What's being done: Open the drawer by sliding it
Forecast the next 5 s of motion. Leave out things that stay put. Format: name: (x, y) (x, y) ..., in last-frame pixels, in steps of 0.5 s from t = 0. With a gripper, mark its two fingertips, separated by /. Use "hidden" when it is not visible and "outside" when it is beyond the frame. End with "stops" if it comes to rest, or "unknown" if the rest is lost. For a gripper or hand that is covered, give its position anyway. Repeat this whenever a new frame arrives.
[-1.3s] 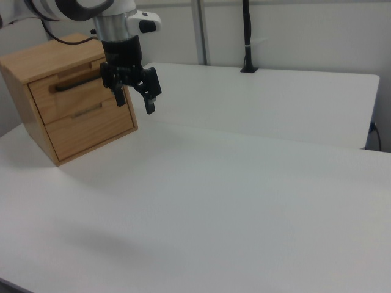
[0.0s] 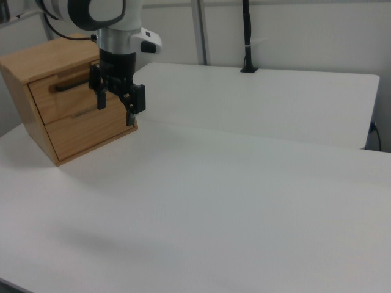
wooden drawer with black handle: (66, 82) (66, 82) (66, 82) (66, 82) (66, 82) (66, 82) (66, 82) (66, 82) (66, 83) (67, 83) (75, 88)
gripper: (129, 124)/(103, 109) (125, 116)/(104, 99) (103, 103)/(87, 83) (93, 91)/(78, 71) (92, 93)/(82, 78) (84, 89)/(77, 78) (82, 84)/(80, 80) (81, 87)/(78, 83) (79, 90)/(77, 86) (80, 90)/(78, 86) (88, 93)/(86, 89)

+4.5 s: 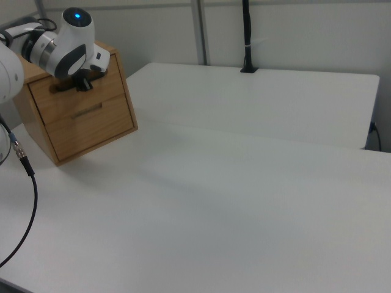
wooden drawer with black handle: (67, 83) (75, 88) (82, 93) (88, 98) (94, 103) (96, 106) (93, 109) stops
gripper: (80, 90)/(78, 86) (88, 92)/(85, 89) (102, 101)/(100, 98) (115, 111)/(113, 108) (117, 116)/(115, 113) (114, 118)/(112, 115) (108, 123)/(106, 120) (103, 126)/(100, 123) (105, 129)/(90, 113) (117, 118)/(96, 98) (147, 120)/(125, 114)

